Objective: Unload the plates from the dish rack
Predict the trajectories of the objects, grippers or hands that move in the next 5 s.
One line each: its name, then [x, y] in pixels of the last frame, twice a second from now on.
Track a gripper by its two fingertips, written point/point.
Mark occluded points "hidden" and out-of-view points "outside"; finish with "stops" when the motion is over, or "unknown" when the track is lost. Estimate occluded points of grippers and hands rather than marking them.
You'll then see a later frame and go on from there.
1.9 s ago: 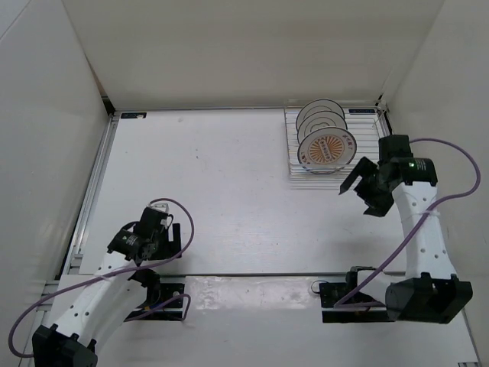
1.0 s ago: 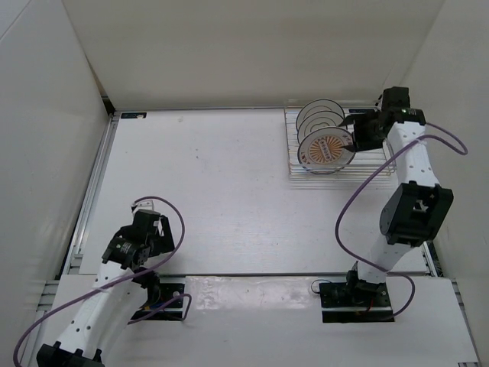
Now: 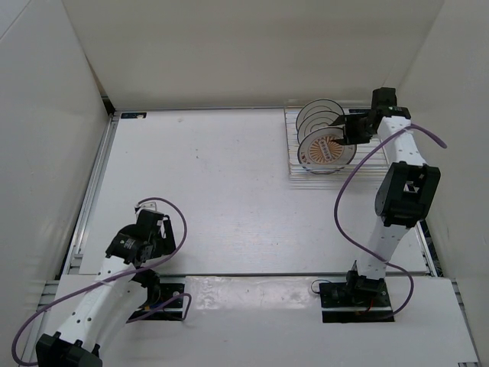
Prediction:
orange sunburst plate: [327, 150] [327, 151] [327, 152] [326, 150] [325, 141] [334, 99] [327, 124] [326, 167] [336, 212] [346, 229] [361, 236]
robot's right gripper: [331, 128]/[332, 140] [330, 135]/[330, 137] [329, 136]/[329, 137] [329, 135]/[329, 136] [330, 126]/[330, 126] [343, 88]/[343, 88] [327, 113]/[327, 113] [322, 172]/[322, 172] [328, 213]/[328, 213] [330, 223]/[330, 223] [347, 243]/[347, 243]

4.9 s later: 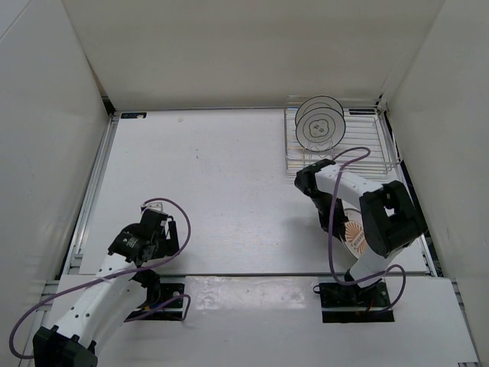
white plate with dark rim: [320, 129] [320, 129] [320, 129] [320, 129] [320, 129] [320, 129] [320, 129] [320, 129] [321, 130] [324, 126] [325, 114]
robot's right gripper: [345, 239]/[345, 239] [340, 246]/[347, 244] [327, 243]/[344, 237] [295, 170]/[318, 170] [315, 121]/[324, 137] [321, 99]/[324, 116] [327, 108]/[328, 123] [323, 108]/[323, 117] [322, 109]/[322, 112] [323, 112]/[323, 112] [331, 101]/[331, 101]

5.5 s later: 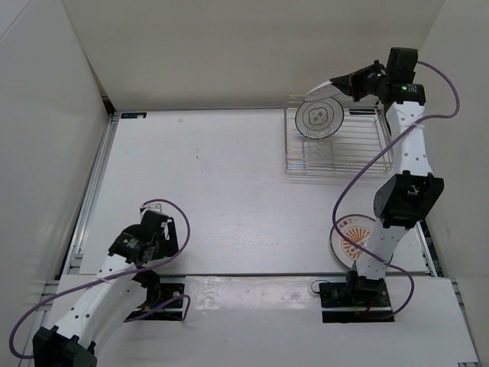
white plate with dark rim: [325, 90] [269, 127] [253, 171] [271, 194] [294, 210] [301, 213] stops
robot's right gripper: [330, 81]/[330, 81] [262, 122]/[262, 122] [251, 182]/[251, 182] [259, 204]/[259, 204] [282, 218]/[282, 218] [285, 226]/[288, 224] [278, 227]/[285, 222] [257, 144]/[283, 142] [308, 73]/[321, 92] [324, 81]/[327, 102] [319, 88]/[319, 108]

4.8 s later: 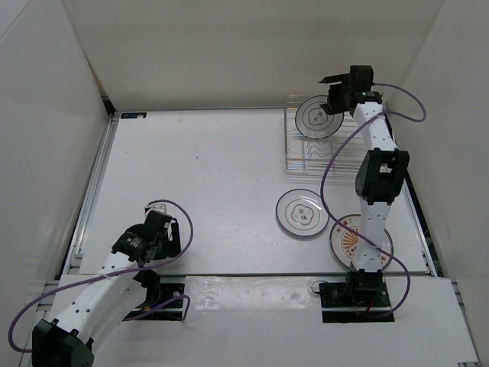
robot's right gripper: [322, 83]/[322, 104] [320, 93]/[320, 109] [324, 96]/[324, 101] [325, 96]/[325, 96] [328, 94]/[327, 103] [330, 97]/[329, 105] [329, 99]/[329, 102] [328, 104]/[328, 105] [327, 112]/[327, 112] [327, 112]/[327, 112] [327, 108]/[327, 108]

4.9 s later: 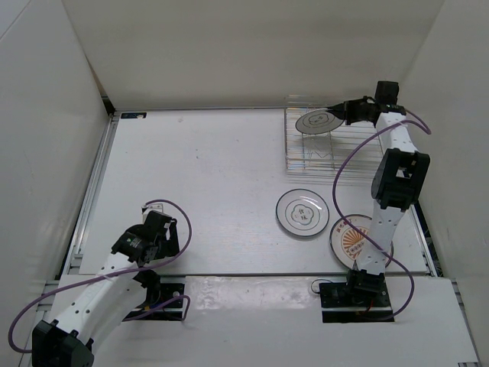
white plate with dark rim: [320, 121] [320, 120] [322, 116] [330, 89] [338, 84] [305, 163] [287, 173] [300, 195] [310, 203] [307, 203] [303, 205]
robot's right gripper: [327, 110]/[327, 110] [327, 105]/[327, 105] [330, 100]/[330, 100] [340, 80]/[340, 80] [340, 80]/[340, 80] [305, 164]/[305, 164] [283, 176]/[283, 176] [291, 196]/[291, 196] [305, 208]/[305, 208] [295, 208]/[295, 208] [286, 211]/[286, 211]

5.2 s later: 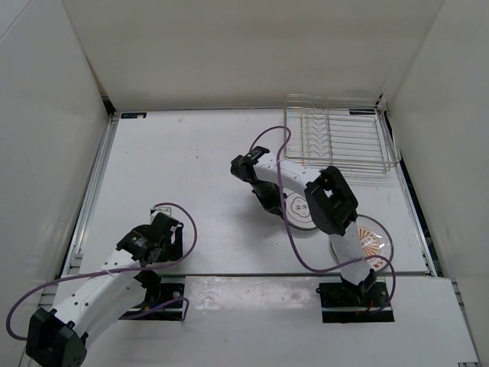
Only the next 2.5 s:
robot's left gripper: [149, 254]/[175, 254] [149, 255]/[176, 254] [149, 255]/[176, 254] [153, 230]/[179, 229] [149, 189]/[178, 188] [148, 190]/[175, 187]
robot's right gripper: [284, 215]/[285, 214] [273, 221]/[288, 212] [260, 172]/[282, 165] [287, 162]/[316, 154] [325, 158]/[355, 153] [326, 188]/[353, 178]

